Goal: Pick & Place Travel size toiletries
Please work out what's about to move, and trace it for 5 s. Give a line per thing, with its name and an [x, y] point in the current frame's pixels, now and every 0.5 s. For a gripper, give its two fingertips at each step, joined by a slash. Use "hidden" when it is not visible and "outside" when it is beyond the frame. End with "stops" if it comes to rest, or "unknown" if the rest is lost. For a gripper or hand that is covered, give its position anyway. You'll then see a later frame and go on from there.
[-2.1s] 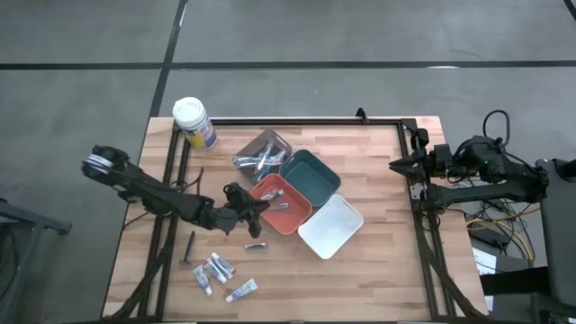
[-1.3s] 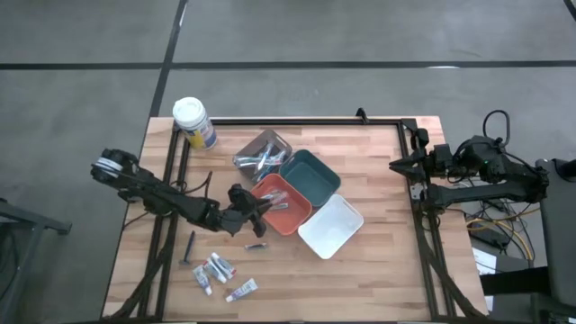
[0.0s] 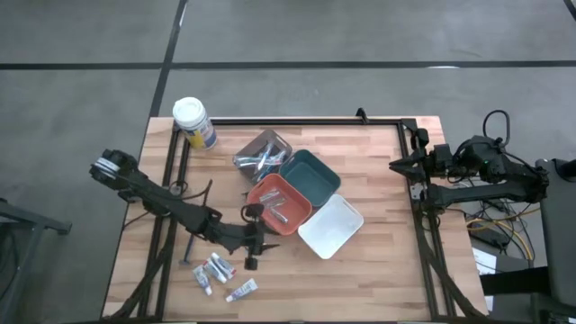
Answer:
silver nail clipper: hidden hidden [256, 247] [256, 247] [256, 247] [257, 247] [263, 249] [273, 249] [282, 241] [282, 219] [278, 194]
left gripper: [278, 233]/[280, 245] [273, 243]/[272, 254] [263, 246]/[262, 256] [256, 244]/[257, 254] [254, 244]/[255, 251] [255, 245]/[256, 250] [264, 247]/[264, 251] [275, 248]/[275, 251] [285, 239]/[285, 243] [283, 217]/[284, 221] [279, 192]/[280, 196]

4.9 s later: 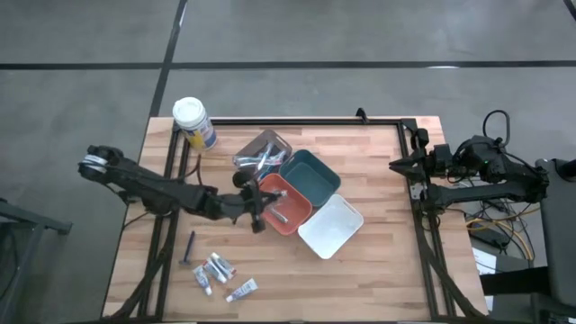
left gripper: [280, 193]/[281, 197] [275, 186]/[277, 190] [278, 187]/[279, 191] [279, 188]/[282, 194] [280, 193]/[283, 202] [281, 213]/[282, 223] [271, 243]/[270, 253] [261, 261]/[260, 271] [250, 272]/[251, 281] [240, 282]/[243, 291] [239, 284]/[242, 291]

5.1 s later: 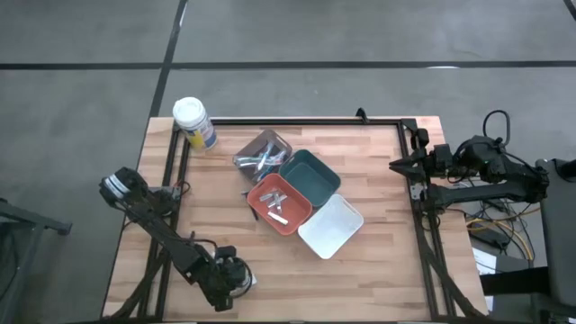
small toothpaste tube: [243, 287] [251, 272] [260, 235] [271, 219] [282, 202] [291, 185] [291, 157] [304, 158] [306, 174] [307, 179] [307, 180]
left gripper: [239, 284]/[242, 291] [250, 267]/[252, 272] [260, 232]/[262, 237] [271, 215]/[272, 220] [282, 200]/[284, 204] [290, 183]/[291, 188] [290, 155]/[292, 159] [303, 157]/[305, 161] [302, 154]/[305, 165] [294, 157]/[298, 168] [274, 187]/[275, 197]

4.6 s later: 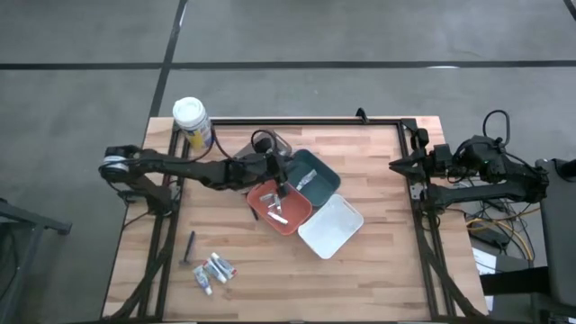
small toothpaste tube: [223, 265] [223, 265] [223, 265] [223, 264] [222, 262] [223, 258] [228, 254] [241, 249] [267, 224] [287, 184] [295, 169]
left gripper: [292, 157]/[296, 168] [269, 194]/[269, 204] [246, 230]/[242, 240] [226, 259]/[220, 268] [223, 258]/[219, 265] [222, 255]/[220, 262] [227, 251]/[225, 256] [242, 245]/[240, 251] [265, 219]/[264, 225] [284, 180]/[283, 186] [291, 161]/[293, 169]

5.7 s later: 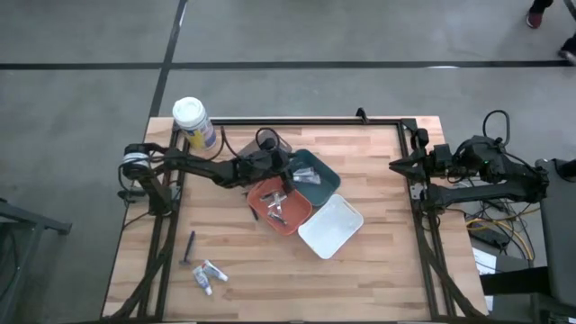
left gripper: [297, 155]/[301, 166] [280, 168]/[283, 179] [263, 182]/[265, 193] [258, 202]/[258, 213] [258, 203]/[258, 214] [258, 204]/[258, 215] [254, 213]/[253, 224] [235, 240]/[232, 251] [225, 258]/[220, 267] [222, 269]/[218, 277] [221, 272]/[217, 278]

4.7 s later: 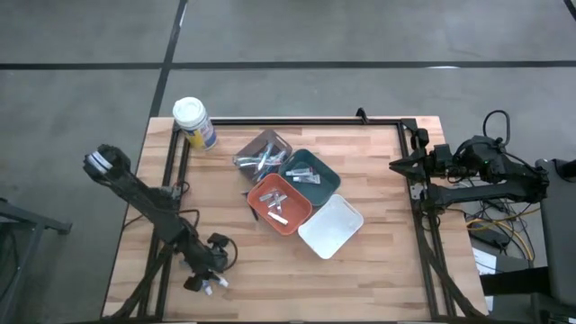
small toothpaste tube: [215, 275] [218, 273] [228, 268] [253, 242] [279, 216] [292, 196] [299, 187] [315, 174] [317, 167] [314, 174] [309, 184]
left gripper: [221, 273]/[217, 281] [221, 271]/[218, 276] [230, 267]/[228, 272] [255, 240]/[253, 246] [280, 213]/[278, 219] [294, 192]/[294, 199] [301, 183]/[302, 189] [317, 172]/[318, 176] [319, 163]/[321, 172] [310, 172]/[311, 183] [298, 186]/[299, 199]

